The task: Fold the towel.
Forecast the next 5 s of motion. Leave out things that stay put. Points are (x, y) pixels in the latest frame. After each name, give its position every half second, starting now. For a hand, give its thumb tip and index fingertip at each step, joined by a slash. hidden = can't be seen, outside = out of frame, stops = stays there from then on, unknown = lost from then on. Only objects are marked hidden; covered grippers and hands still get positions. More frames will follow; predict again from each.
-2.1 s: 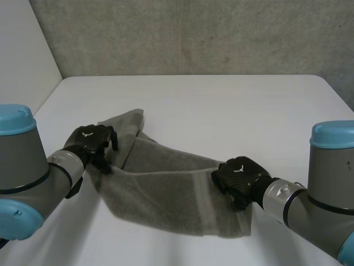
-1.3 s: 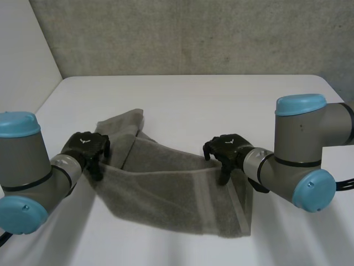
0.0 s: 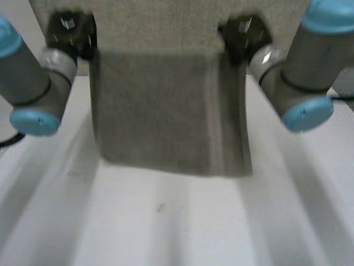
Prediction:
grey towel: (171, 113) (181, 122) (191, 150) (191, 150) (191, 150) (192, 150) (194, 151) (195, 151) (195, 148) (188, 147) (182, 145)
left black-gloved robot hand: (90, 58)/(95, 49) (121, 145)/(128, 134) (161, 209)/(175, 179) (134, 185)/(149, 155) (129, 168)/(144, 140) (127, 175)/(146, 145) (131, 179)/(150, 151) (136, 164)/(147, 149) (125, 155)/(135, 143) (101, 151)/(113, 135) (76, 148)/(92, 127)
right black-gloved robot hand: (234, 63)/(226, 49) (259, 108)/(251, 95) (288, 160)/(277, 145) (290, 163)/(279, 148) (289, 166)/(278, 150) (287, 168)/(277, 152) (286, 169)/(275, 153) (286, 169)/(275, 153) (288, 165)/(278, 150) (299, 149)/(288, 134) (310, 134)/(299, 119)

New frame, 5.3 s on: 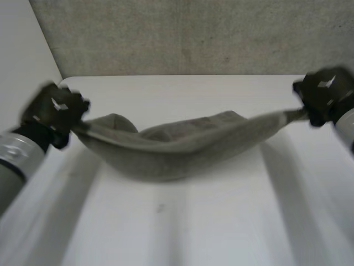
grey towel: (178, 144) (188, 155) (178, 44) (177, 126) (185, 152) (188, 161) (189, 158) (189, 157) (189, 159) (196, 160) (202, 161)
left black-gloved robot hand: (62, 146)/(79, 122) (63, 134)/(77, 118) (65, 12)/(74, 2) (91, 140)/(100, 129) (67, 157)/(81, 139) (67, 158)/(81, 140) (84, 149)/(95, 134) (95, 148)/(106, 128) (96, 160)/(114, 120) (96, 165)/(114, 118) (97, 166)/(112, 118)
right black-gloved robot hand: (316, 124)/(306, 109) (309, 108)/(296, 96) (301, 1)/(293, 0) (270, 131)/(259, 115) (317, 145)/(303, 129) (321, 145)/(308, 131) (297, 136)/(288, 124) (284, 137)/(275, 118) (289, 152)/(275, 114) (307, 164)/(294, 134) (307, 175)/(294, 157)

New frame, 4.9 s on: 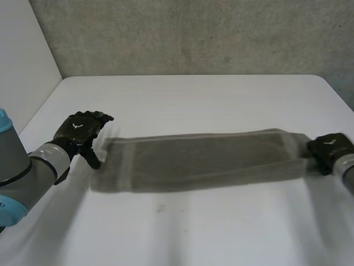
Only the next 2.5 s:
left black-gloved robot hand: (97, 167)/(112, 119) (96, 163)/(112, 114) (101, 161)/(117, 110) (142, 170)/(166, 116) (187, 182)/(212, 132) (157, 180)/(172, 134)
right black-gloved robot hand: (324, 173)/(312, 155) (237, 186)/(220, 165) (184, 193)/(164, 166) (255, 188)/(235, 143) (257, 200)/(236, 154) (257, 196)/(238, 163)

